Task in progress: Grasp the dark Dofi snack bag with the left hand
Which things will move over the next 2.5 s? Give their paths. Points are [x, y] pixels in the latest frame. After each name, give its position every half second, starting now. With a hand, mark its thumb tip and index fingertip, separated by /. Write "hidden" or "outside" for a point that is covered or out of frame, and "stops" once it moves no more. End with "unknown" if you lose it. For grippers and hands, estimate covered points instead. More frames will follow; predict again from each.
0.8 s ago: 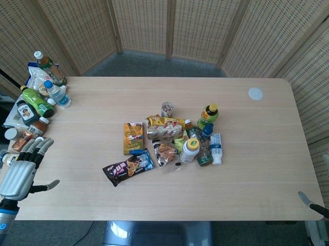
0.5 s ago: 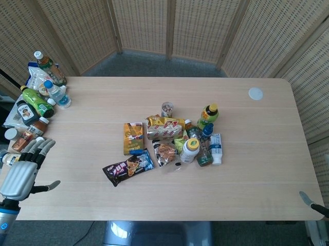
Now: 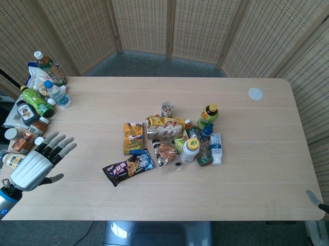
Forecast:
left robot hand: [63, 175]/[76, 145] [88, 166]/[112, 160] [108, 167]/[126, 173] [123, 168]/[139, 173] [129, 170]/[140, 176] [128, 168]/[136, 175]
right robot hand: [307, 191]/[328, 155] [308, 190]/[328, 155] [309, 190]/[328, 155] [314, 189]/[328, 155] stops

